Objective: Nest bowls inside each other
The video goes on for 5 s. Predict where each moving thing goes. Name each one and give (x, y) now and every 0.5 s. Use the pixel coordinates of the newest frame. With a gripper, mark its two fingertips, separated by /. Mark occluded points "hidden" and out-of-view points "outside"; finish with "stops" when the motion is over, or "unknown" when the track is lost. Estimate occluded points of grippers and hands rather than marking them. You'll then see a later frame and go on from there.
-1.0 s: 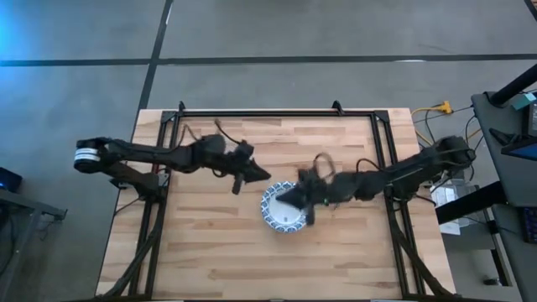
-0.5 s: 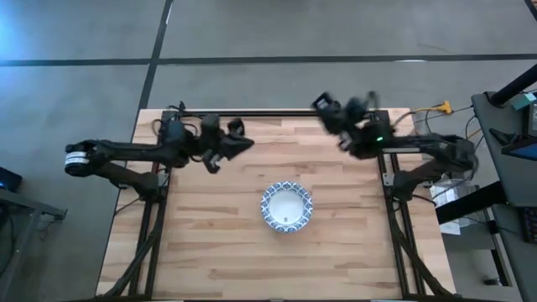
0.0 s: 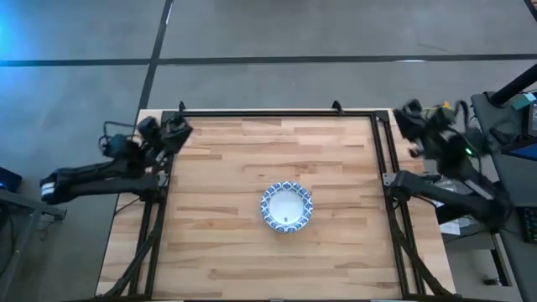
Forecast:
robot's left gripper: (197, 129)/(197, 129) (199, 146)/(199, 146) (213, 164)/(212, 164) (213, 186)/(213, 186) (217, 190)/(216, 191) stops
robot's right gripper: (391, 107)/(391, 107) (363, 132)/(363, 132) (351, 146)/(351, 146) (338, 184)/(338, 184) (334, 191)/(334, 191) (334, 191)/(334, 191) (334, 191)/(334, 191) (334, 191)/(334, 191) (336, 197)/(336, 197) stops

